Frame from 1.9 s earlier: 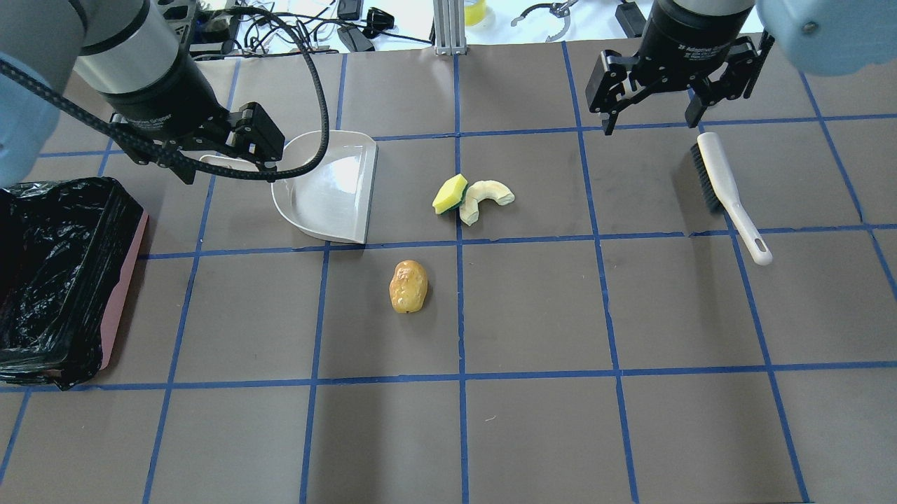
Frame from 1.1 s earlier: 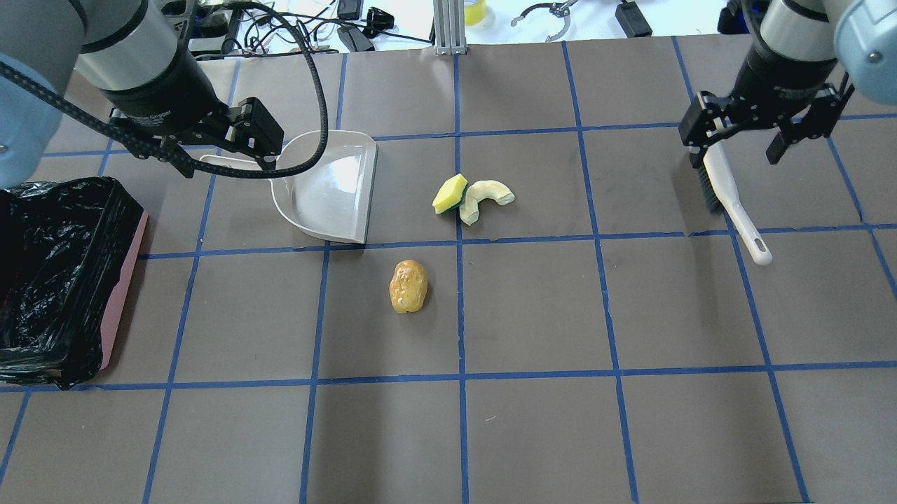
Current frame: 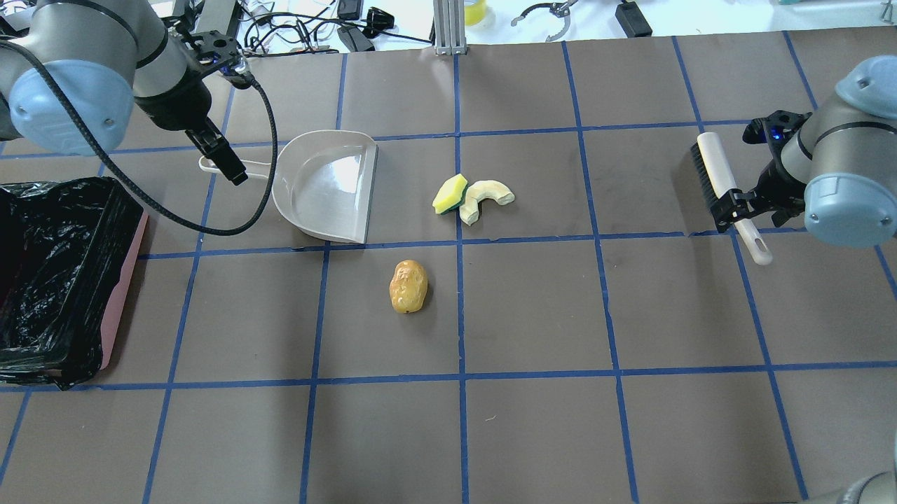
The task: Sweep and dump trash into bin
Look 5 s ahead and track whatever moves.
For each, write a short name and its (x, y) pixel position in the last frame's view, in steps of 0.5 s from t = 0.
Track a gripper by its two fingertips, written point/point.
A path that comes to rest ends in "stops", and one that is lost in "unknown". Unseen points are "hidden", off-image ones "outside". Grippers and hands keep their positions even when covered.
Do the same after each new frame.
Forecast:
white brush with black bristles: (726, 190) (726, 190) (726, 190) (726, 190) (726, 190) (727, 186) (700, 166) (643, 174) (580, 198) (544, 219) (512, 231)
robot's left gripper: (211, 145)/(241, 181) (223, 132)/(228, 176) (240, 136)/(239, 178) (238, 148)/(236, 186) (240, 154)/(238, 188) (239, 166)/(239, 182) stops
robot's right gripper: (720, 229)/(772, 224) (719, 237)/(766, 233) (725, 238)/(759, 234) (729, 238)/(763, 235) (733, 240)/(753, 238) (738, 235)/(753, 234) (707, 217)/(723, 216) (638, 219)/(655, 220) (569, 250)/(586, 252) (526, 279)/(542, 281) (506, 282)/(521, 284)

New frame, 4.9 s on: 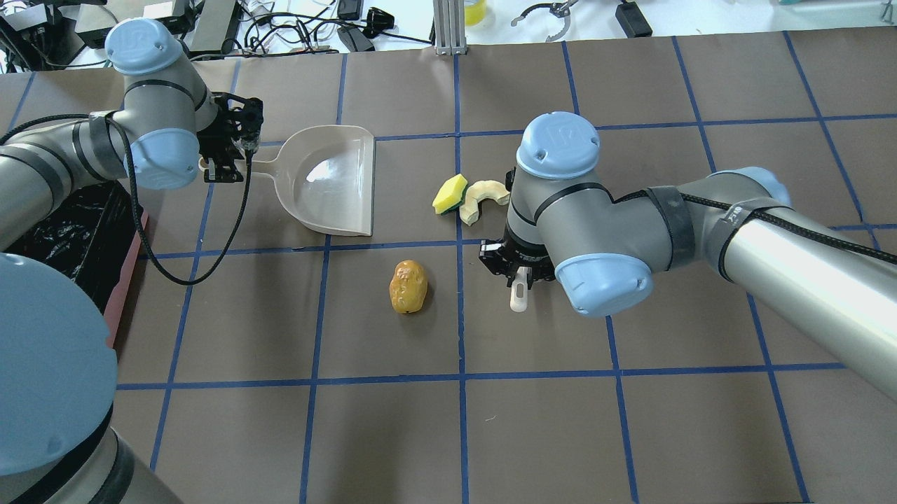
beige dustpan: (314, 179) (315, 179) (317, 179) (317, 179) (317, 179) (317, 179) (316, 179) (314, 178) (313, 189) (314, 234) (312, 268)
white brush with black bristles: (519, 234) (495, 225) (472, 217) (441, 210) (409, 202) (381, 198) (362, 200) (369, 194) (406, 204) (453, 249) (442, 270)
yellow-green sponge: (450, 193) (441, 193) (431, 193) (404, 188) (376, 184) (350, 180) (329, 177) (315, 169) (314, 178) (314, 221) (313, 253)
pale curved bread piece: (485, 199) (474, 197) (464, 195) hidden hidden hidden hidden hidden (342, 192) (342, 235) (341, 268)
robot's left gripper: (241, 167)/(239, 182) (242, 167)/(240, 182) (244, 168)/(242, 183) (244, 168)/(242, 183) (244, 168)/(242, 183) (244, 167)/(242, 182) (243, 166)/(241, 182) (242, 165)/(240, 180) (239, 168)/(237, 184) (237, 217)/(233, 234) (236, 258)/(232, 276)
robot's right gripper: (511, 283)/(527, 285) (497, 275)/(512, 277) (463, 263)/(478, 266) (438, 265)/(453, 267) (408, 250)/(423, 253) (361, 246)/(375, 249) (335, 243)/(349, 247) (334, 238)/(349, 243) (398, 252)/(413, 256) (445, 302)/(461, 304) (429, 331)/(445, 334)

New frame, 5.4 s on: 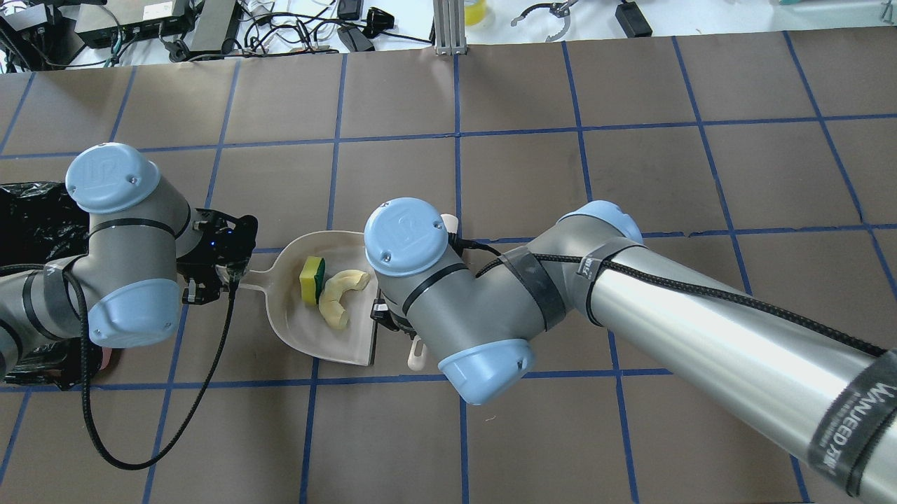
beige dustpan: (311, 295) (311, 298) (310, 297) (310, 295) (309, 295) (306, 288) (262, 262) (178, 230) (70, 230) (6, 238) hidden
white brush with black bristles: (433, 287) (401, 292) (369, 302) (346, 314) (347, 313) (382, 288) (449, 247) (545, 185) (655, 161) (708, 161) (723, 170)
yellow-green sponge: (313, 280) (308, 284) (299, 285) hidden hidden (287, 278) (245, 256) (159, 232) (74, 235) hidden hidden
pale curved bread piece: (341, 295) (335, 295) hidden hidden hidden hidden (279, 263) (195, 232) (84, 235) (10, 246) hidden
golden potato: hidden hidden hidden hidden (343, 258) hidden hidden (192, 185) (95, 190) (21, 197) hidden
robot's left gripper: (232, 272)/(228, 290) (232, 277)/(228, 295) (231, 275)/(226, 293) (231, 273)/(226, 291) (230, 273)/(226, 291) (229, 270)/(225, 289) (202, 242)/(199, 260) (93, 228)/(92, 246) outside outside outside
robot's right gripper: (415, 335)/(431, 338) (380, 340)/(395, 344) (339, 349)/(355, 354) (311, 360)/(327, 366) (315, 365)/(332, 371) (367, 339)/(383, 342) (426, 299)/(442, 300) (532, 240)/(548, 241) (663, 205)/(678, 205) (718, 208)/(734, 208) (730, 220)/(746, 220)

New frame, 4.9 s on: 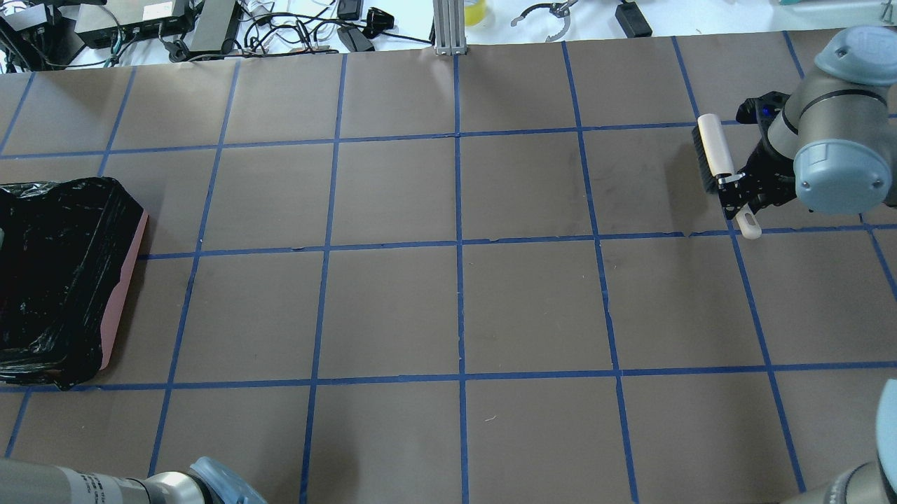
beige dustpan: hidden hidden (6, 137) (46, 105) (166, 94) (260, 129) (301, 168) (305, 174) (309, 174) stops
white brush with black bristles: (723, 168) (724, 174) (724, 180) (725, 183) stops
robot's left gripper: outside outside outside outside (61, 75)/(62, 97) (174, 133)/(174, 150) (227, 163)/(224, 178) (230, 164)/(227, 178) (236, 165)/(233, 179) (240, 163)/(236, 187) (229, 127)/(229, 170)
robot's right gripper: (728, 216)/(744, 216) (731, 226)/(747, 226) (731, 229)/(746, 229) (730, 232)/(747, 231) (727, 232)/(749, 232) (730, 216)/(766, 216) (730, 183)/(771, 183) (680, 171)/(724, 170) (627, 177)/(676, 175) (631, 165)/(686, 161) (627, 158)/(697, 154)

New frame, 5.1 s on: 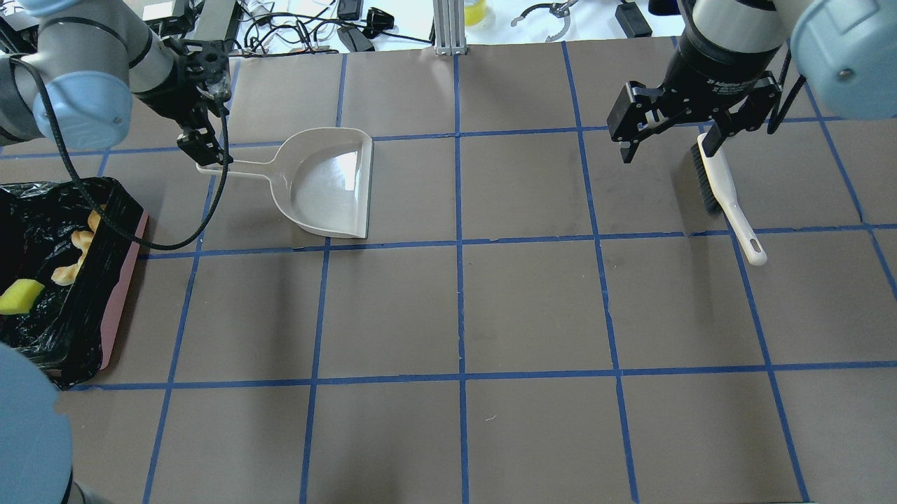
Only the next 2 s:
robot's left gripper: (225, 119)/(229, 163) (188, 123)/(210, 168) (154, 153)/(210, 176) (178, 162)/(249, 165) (209, 153)/(280, 151)
robot's right gripper: (626, 157)/(701, 152) (632, 153)/(708, 148) (646, 147)/(726, 139) (670, 142)/(755, 131) (659, 139)/(741, 129)

